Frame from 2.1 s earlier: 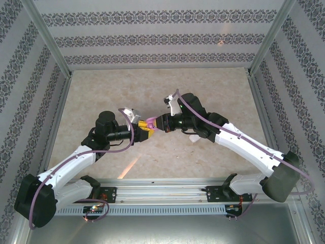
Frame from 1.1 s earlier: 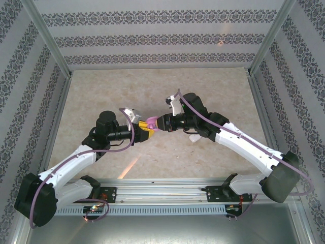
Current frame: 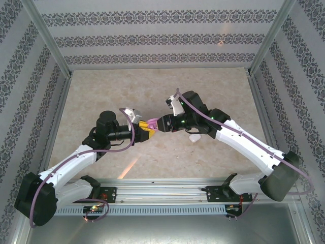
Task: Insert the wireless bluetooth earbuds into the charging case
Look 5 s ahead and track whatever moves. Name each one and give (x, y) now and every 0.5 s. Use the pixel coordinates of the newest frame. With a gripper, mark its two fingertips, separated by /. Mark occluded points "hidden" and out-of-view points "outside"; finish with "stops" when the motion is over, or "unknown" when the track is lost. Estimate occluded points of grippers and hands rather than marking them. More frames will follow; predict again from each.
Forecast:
purple charging case: (153, 125) (155, 122) (157, 120) (158, 120) (159, 119) (158, 119) (157, 118) (156, 116) (142, 113) (134, 113) (133, 114)
robot's left gripper: (152, 127)/(154, 131) (153, 125)/(155, 129) (155, 122)/(157, 126) (156, 121)/(158, 125) (156, 119)/(158, 123) (156, 118)/(158, 122) (153, 116)/(157, 124) (139, 112)/(147, 121) (126, 115)/(137, 122) (125, 123)/(135, 130) (127, 124)/(137, 131)
robot's right gripper: (157, 125)/(163, 124) (164, 116)/(173, 117) (160, 112)/(170, 117) (157, 112)/(166, 118) (155, 115)/(162, 120) (156, 115)/(159, 119) (156, 114)/(158, 117) (157, 113)/(159, 116) (142, 110)/(146, 112) (131, 109)/(134, 110) (133, 110)/(139, 113)

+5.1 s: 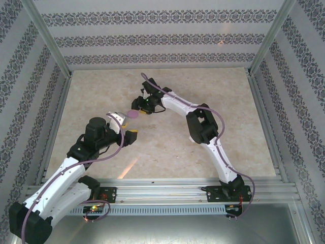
white charging case: (195, 137) (195, 137) (195, 137) (195, 137) (196, 136) (187, 142) (173, 137) (174, 137) (172, 130) (168, 119) (164, 107)
robot's left gripper: (128, 124)/(137, 131) (140, 123)/(148, 129) (179, 125)/(186, 133) (191, 132)/(198, 140) (193, 136)/(196, 141) (183, 143)/(185, 148) (170, 136)/(172, 142) (170, 135)/(172, 140) (158, 120)/(163, 129) (151, 109)/(155, 115) (153, 105)/(155, 107)
robot's right gripper: (134, 109)/(141, 111) (158, 105)/(166, 108) (206, 125)/(213, 132) (209, 138)/(216, 145) (209, 137)/(216, 144) (203, 136)/(208, 143) (181, 134)/(187, 139) (172, 136)/(176, 139) (174, 130)/(175, 130) (165, 111)/(166, 111) (163, 103)/(163, 103)

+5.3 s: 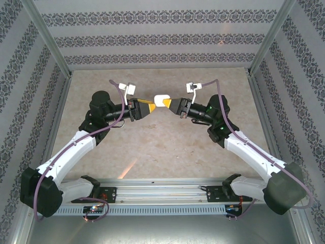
white charging case: (162, 101) (159, 103) (158, 104) (156, 105) (155, 108) (150, 113) (136, 113) (119, 119) (114, 128) stops
robot's left gripper: (152, 104)/(155, 106) (153, 100)/(154, 102) (153, 104)/(155, 105) (154, 105)/(155, 106) (151, 109)/(152, 111) (147, 115)/(148, 118) (134, 114)/(136, 116) (113, 124)/(116, 126) (110, 133)/(113, 134) stops
robot's right gripper: (164, 102)/(165, 101) (160, 105)/(161, 105) (160, 105)/(161, 104) (159, 105)/(160, 105) (157, 109)/(158, 108) (155, 108)/(159, 107) (159, 107)/(164, 108) (123, 115)/(128, 115) (112, 124)/(118, 121) (115, 132)/(120, 126) (121, 132)/(125, 128)

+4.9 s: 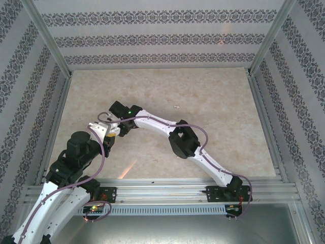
white charging case: (115, 130) (115, 129) (116, 126) (116, 126) (116, 126) (121, 127) (131, 128) (140, 129) stops
robot's left gripper: (111, 133)/(114, 134) (112, 132)/(114, 134) (113, 129)/(116, 131) (113, 130)/(116, 131) (113, 130)/(116, 131) (114, 129)/(117, 130) (127, 127)/(129, 128) (138, 129)/(139, 131) (140, 136)/(141, 138) (139, 135)/(140, 137) (139, 129)/(140, 131)
robot's right gripper: (120, 132)/(124, 127) (132, 133)/(133, 132) (126, 124)/(131, 123) (115, 124)/(121, 122) (120, 131)/(123, 128) (139, 137)/(141, 135) (164, 135)/(169, 133) (167, 137)/(173, 137) (166, 140)/(169, 140) (177, 136)/(177, 136) (176, 140)/(178, 138)

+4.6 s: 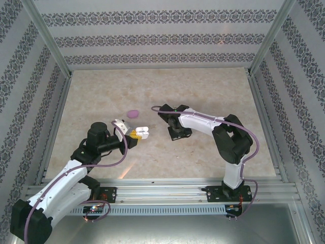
white earbud: hidden hidden (168, 133) hidden hidden hidden hidden hidden hidden hidden (177, 134)
robot's right gripper: (181, 136)/(182, 136) (174, 140)/(178, 138) (166, 135)/(172, 134) (168, 132)/(173, 132) (166, 134)/(168, 134) (177, 133)/(178, 132) (187, 135)/(187, 134) (180, 140)/(183, 137) (170, 138)/(176, 136) (176, 131)/(182, 131) (172, 133)/(178, 132)

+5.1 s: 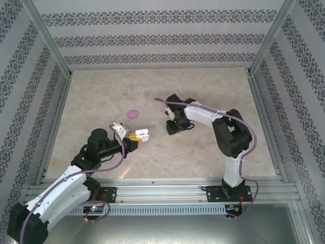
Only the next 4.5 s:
white charging case: (142, 135) (142, 135) (142, 135) (148, 133) (160, 129) (166, 125) (167, 124) (168, 122) stops
robot's left gripper: (139, 137)/(141, 139) (139, 137)/(140, 139) (139, 137)/(140, 139) (142, 136)/(144, 138) (158, 128)/(159, 131) (163, 126)/(164, 129) (164, 125)/(165, 127) (165, 123)/(166, 125) stops
robot's right gripper: (172, 133)/(177, 131) (175, 135)/(180, 131) (176, 135)/(178, 134) (176, 125)/(177, 125) (180, 114)/(181, 114) (167, 116)/(169, 116) (162, 119)/(164, 118) (162, 121)/(163, 121) (162, 122)/(166, 120) (160, 122)/(168, 118)

